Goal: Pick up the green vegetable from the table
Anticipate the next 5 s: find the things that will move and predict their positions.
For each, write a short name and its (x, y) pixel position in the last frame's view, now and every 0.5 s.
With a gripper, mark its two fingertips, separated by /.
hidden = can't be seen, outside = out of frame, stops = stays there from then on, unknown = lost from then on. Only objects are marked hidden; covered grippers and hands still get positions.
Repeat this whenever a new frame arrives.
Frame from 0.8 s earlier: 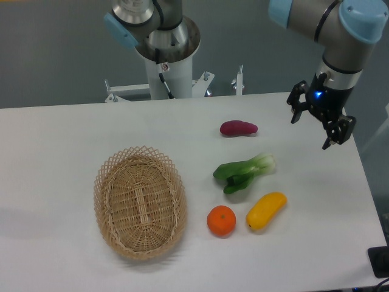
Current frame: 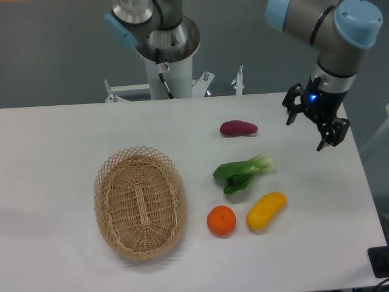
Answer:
green bok choy: (243, 172) (243, 172) (243, 172) (243, 172) (243, 172) (243, 172) (243, 172) (244, 172) (248, 172) (241, 179) (222, 194)
gripper: (320, 148)/(292, 124) (312, 151)/(285, 128) (292, 163)/(269, 142) (273, 172)/(251, 151) (266, 175)/(245, 154) (262, 174)/(242, 153) (259, 174)/(244, 158) (259, 173)/(247, 161) (272, 170)/(259, 159) (262, 178)/(247, 167) (239, 196)/(221, 186)

